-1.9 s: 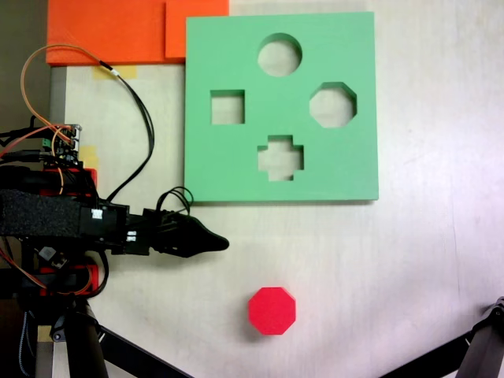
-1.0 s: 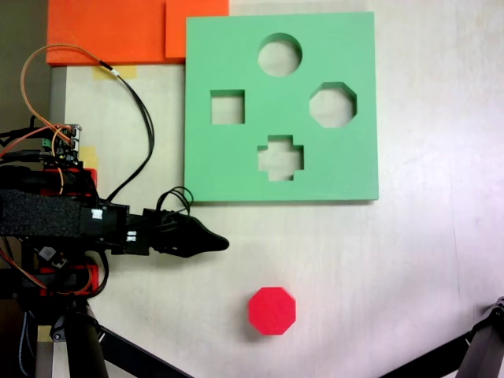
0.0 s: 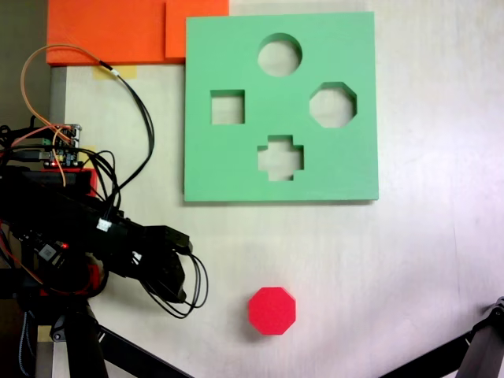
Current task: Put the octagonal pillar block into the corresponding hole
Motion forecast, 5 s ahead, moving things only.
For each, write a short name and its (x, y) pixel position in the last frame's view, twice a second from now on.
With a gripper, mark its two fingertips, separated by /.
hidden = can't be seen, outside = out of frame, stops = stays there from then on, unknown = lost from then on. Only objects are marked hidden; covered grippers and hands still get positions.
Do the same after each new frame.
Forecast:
red octagonal pillar block: (272, 311) (272, 311) (272, 311) (272, 311) (272, 307) (270, 302) (265, 244) (260, 186) (286, 143) (306, 122) (309, 112)
gripper: (194, 286)/(167, 249) (248, 319)/(194, 254) (291, 328)/(236, 264) (292, 327)/(240, 265) (273, 317)/(237, 271) (264, 313)/(230, 269) (255, 302)/(219, 257) (260, 210)/(210, 180) (301, 162)/(249, 139) (316, 131)/(264, 113) (330, 121)/(279, 104)

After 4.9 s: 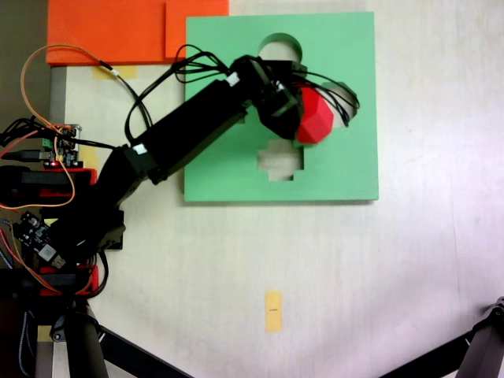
red octagonal pillar block: (307, 114) (319, 102) (331, 97) (334, 93) (337, 90) (339, 94) (339, 96) (338, 97) (336, 99) stops
gripper: (324, 125)/(273, 108) (349, 112)/(299, 96) (365, 109)/(314, 93) (369, 102)/(318, 89) (370, 96)/(318, 84) (374, 100)/(321, 88) (373, 100)/(321, 89) (370, 99)/(318, 88) (370, 99)/(288, 85) (338, 101)/(245, 96) (307, 264)/(250, 236)

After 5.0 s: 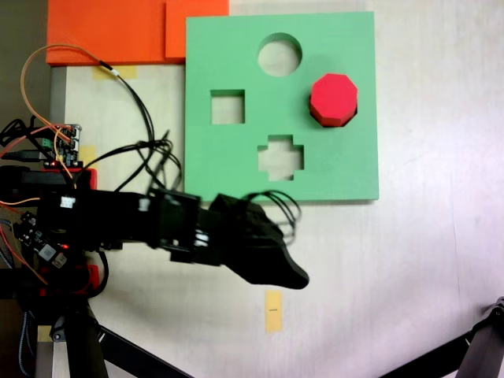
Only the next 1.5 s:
gripper: (307, 264)/(250, 236) (240, 236)/(196, 227) (226, 223)/(190, 223) (226, 223)/(191, 223)

